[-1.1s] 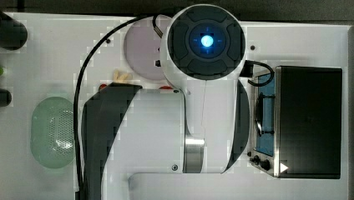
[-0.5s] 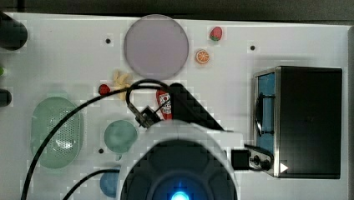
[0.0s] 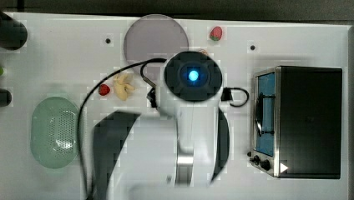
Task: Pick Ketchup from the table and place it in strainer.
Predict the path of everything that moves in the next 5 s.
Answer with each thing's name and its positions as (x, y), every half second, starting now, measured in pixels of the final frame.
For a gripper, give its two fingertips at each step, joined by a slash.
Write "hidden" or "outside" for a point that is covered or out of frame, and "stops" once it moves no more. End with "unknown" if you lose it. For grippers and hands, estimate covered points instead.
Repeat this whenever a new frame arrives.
red ketchup bottle: hidden hidden (167, 108) (167, 108) (167, 109) (167, 109) hidden (145, 103) (93, 121) (52, 131) (52, 128)
gripper: (188, 124)/(161, 105) (191, 119)/(164, 114) (185, 103)/(160, 105) (180, 111)/(158, 114) (180, 113)/(161, 116) (180, 116)/(163, 118) (184, 111)/(165, 114) (158, 98)/(133, 99) (98, 127)/(76, 128) (54, 135)/(32, 135) (55, 134)/(34, 132)

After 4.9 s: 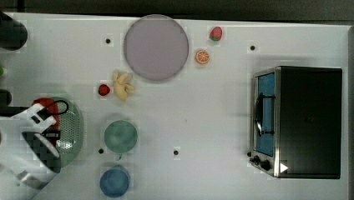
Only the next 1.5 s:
red ketchup bottle: (49, 128) (62, 126) hidden hidden
gripper: (53, 133)/(32, 132) (67, 136)/(39, 133) (74, 129)/(46, 125) (125, 107)/(96, 89)

